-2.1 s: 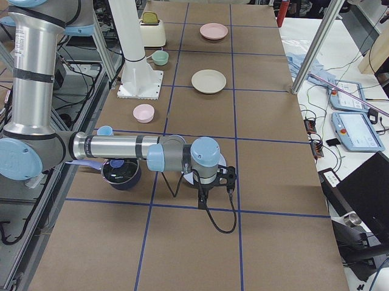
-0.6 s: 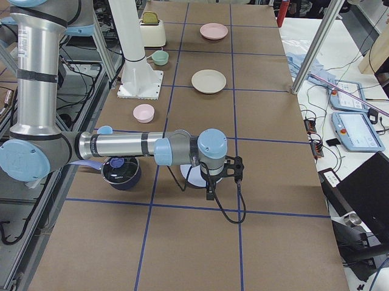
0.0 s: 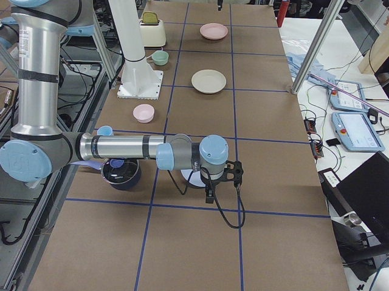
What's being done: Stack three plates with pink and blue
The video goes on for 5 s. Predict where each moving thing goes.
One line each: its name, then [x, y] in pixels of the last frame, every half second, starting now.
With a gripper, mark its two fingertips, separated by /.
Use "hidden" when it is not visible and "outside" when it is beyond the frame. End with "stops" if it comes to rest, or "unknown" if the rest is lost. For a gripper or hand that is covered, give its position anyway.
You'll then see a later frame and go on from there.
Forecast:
pink plate: [214, 31] [214, 31] [214, 31] [214, 31] [214, 31] [214, 30] [214, 28] [216, 26] [219, 25] [222, 23] [221, 31]
light blue plate: [203, 169] [203, 169] [203, 169] [203, 169] [203, 169] [203, 169] [203, 169] [203, 168] [203, 167] [204, 166] [205, 160]
robot's left gripper: [220, 9]/[218, 11] [218, 18]/[217, 21] [215, 23]/[215, 27] [215, 25]/[214, 28] [214, 27]/[214, 28] [213, 26]/[213, 27] [214, 23]/[214, 23] [217, 21]/[217, 21] [219, 18]/[219, 18] stops
robot's right gripper: [210, 177]/[209, 198] [210, 178]/[210, 199] [211, 175]/[211, 196] [212, 171]/[214, 191] [210, 169]/[213, 188] [210, 166]/[213, 185] [214, 161]/[218, 179] [218, 158]/[222, 175] [217, 169]/[221, 186] [211, 178]/[214, 192] [210, 184]/[211, 187]

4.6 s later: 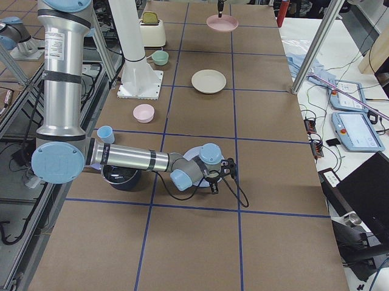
pink plate: [222, 23] [221, 32] [221, 40] [221, 49] [215, 64] [208, 79] stops
light blue plate: [204, 165] [206, 160] [208, 154] [210, 148] [215, 137] [220, 125] [221, 116] [221, 103] [216, 81] [212, 79] [208, 78]
robot's left gripper: [219, 19]/[219, 19] [219, 19]/[219, 19] [218, 29]/[219, 29] [215, 48]/[215, 48] [208, 65]/[208, 65] [204, 69]/[204, 70] [203, 63]/[205, 64] [211, 48]/[214, 49] [220, 36]/[222, 38] [222, 31]/[224, 34] [222, 31]/[224, 33]
robot's right gripper: [211, 179]/[213, 191] [210, 184]/[211, 186] [209, 176]/[210, 178] [214, 163]/[214, 164] [218, 154]/[218, 155] [220, 147]/[220, 148] [222, 140]/[223, 141] [223, 117]/[223, 118] [216, 96]/[216, 97] [210, 88]/[210, 89] [206, 88]/[206, 89]

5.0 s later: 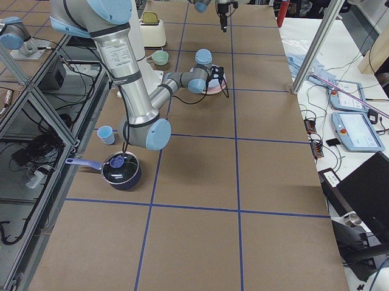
robot's left gripper: [222, 31]/[224, 33] [221, 29]/[223, 32] [224, 22]/[225, 25] [229, 4]/[227, 9] outside outside/[222, 1] outside/[219, 0] outside/[216, 1] stops
robot's right gripper: [206, 88]/[206, 89] [209, 84]/[208, 91] [223, 86]/[221, 99] [226, 113]/[228, 127] [223, 143]/[228, 159] [215, 160]/[218, 178] [215, 173]/[215, 192] [211, 183]/[207, 203] [211, 184]/[207, 206] [208, 182]/[204, 203] [208, 182]/[203, 203]

